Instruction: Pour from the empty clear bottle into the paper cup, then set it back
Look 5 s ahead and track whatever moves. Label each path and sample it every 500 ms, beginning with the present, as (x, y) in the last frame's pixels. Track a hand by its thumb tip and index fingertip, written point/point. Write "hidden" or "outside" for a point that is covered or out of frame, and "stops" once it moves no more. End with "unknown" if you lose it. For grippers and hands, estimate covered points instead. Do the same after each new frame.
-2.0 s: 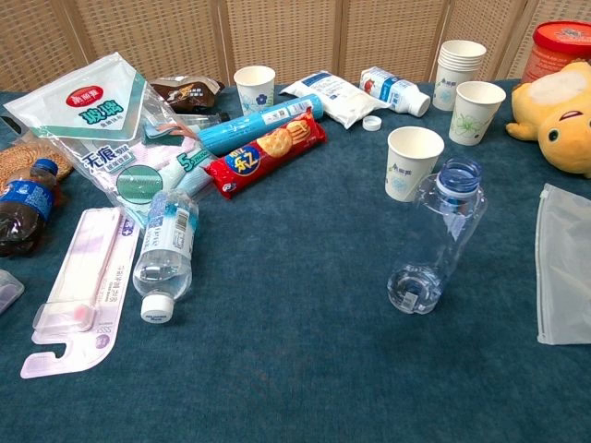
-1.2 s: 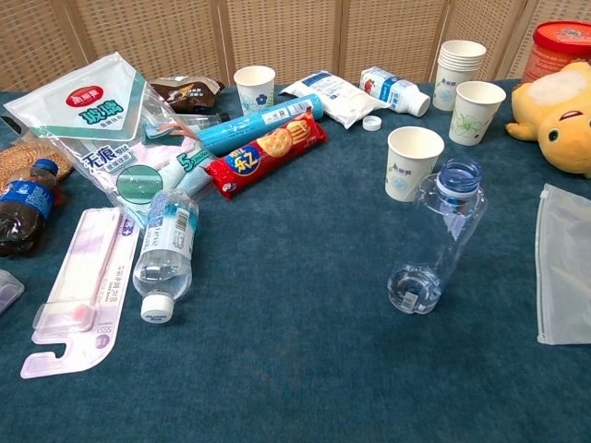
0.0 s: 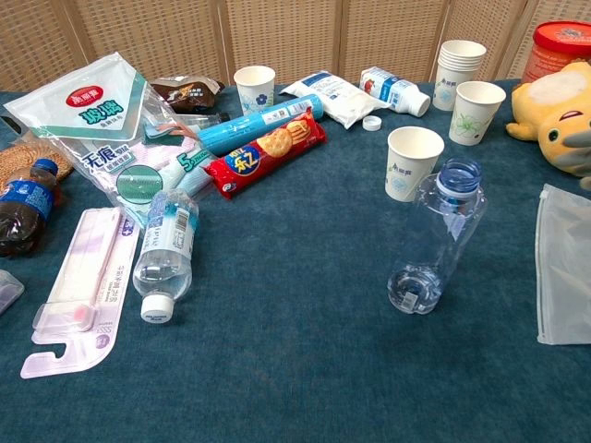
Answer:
clear open plastic bottle: (436, 238) (436, 238) (436, 238) (436, 238) (436, 238) (438, 243) (447, 248) (480, 215) (536, 155) (571, 116) (550, 99)
five-fingered robot hand: (589, 231)/(563, 141) (562, 260)/(489, 162) (511, 275)/(449, 182) (472, 277)/(417, 189) (449, 271)/(397, 189) (428, 268)/(393, 215) (420, 258)/(406, 249) (449, 224)/(438, 217) (505, 167)/(496, 161) (543, 129)/(538, 122) (517, 117)/(515, 105)

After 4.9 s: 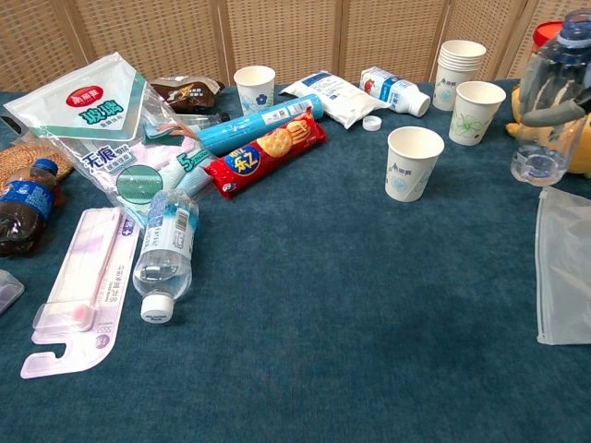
clear open plastic bottle: (555, 102) (531, 87) (520, 87) (499, 91) (479, 96) (480, 98) (483, 95) (484, 88) (482, 86) (486, 80) (490, 80)
five-fingered robot hand: (522, 119)/(520, 109) (497, 107)/(497, 90) (487, 109)/(488, 85) (469, 115)/(467, 80) (452, 123)/(446, 77) (456, 127)/(445, 77) (461, 126)/(445, 76) (463, 123)/(443, 74) (462, 123)/(440, 75) (468, 119)/(443, 72) (474, 119)/(445, 74)

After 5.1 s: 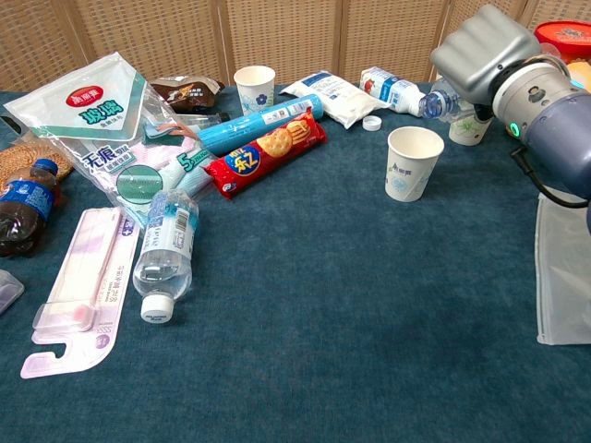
clear open plastic bottle: (491, 80) (492, 79) (492, 84) (488, 96) (496, 93) (533, 82) (530, 116) (489, 149) (463, 155) (475, 167) (472, 184)
five-fingered robot hand: (475, 119)/(445, 75) (477, 118)/(444, 76) (475, 123)/(444, 80) (468, 129)/(448, 80) (467, 121)/(461, 77) (495, 108)/(498, 80) (491, 141)/(492, 109) (453, 171)/(455, 141) (428, 173)/(431, 148) (439, 184)/(441, 161) (438, 198)/(440, 177)

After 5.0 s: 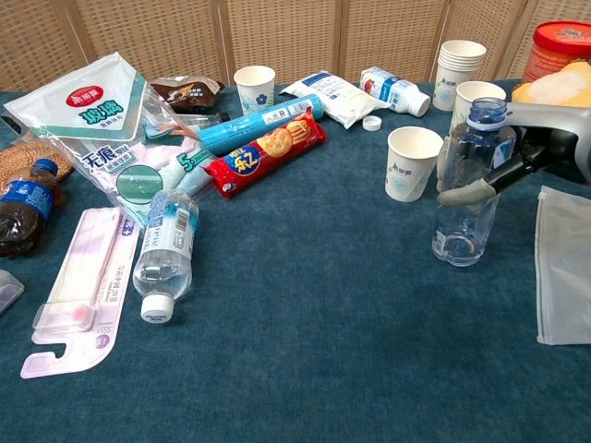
clear open plastic bottle: (472, 184) (476, 190) (482, 196) (487, 203) stops
five-fingered robot hand: (438, 198)/(440, 177) (444, 206)/(439, 181) (453, 212)/(437, 180) (462, 215)/(437, 175) (464, 194)/(437, 152) (470, 157)/(443, 117) (500, 93)/(474, 63) (561, 47)/(548, 30) outside outside outside

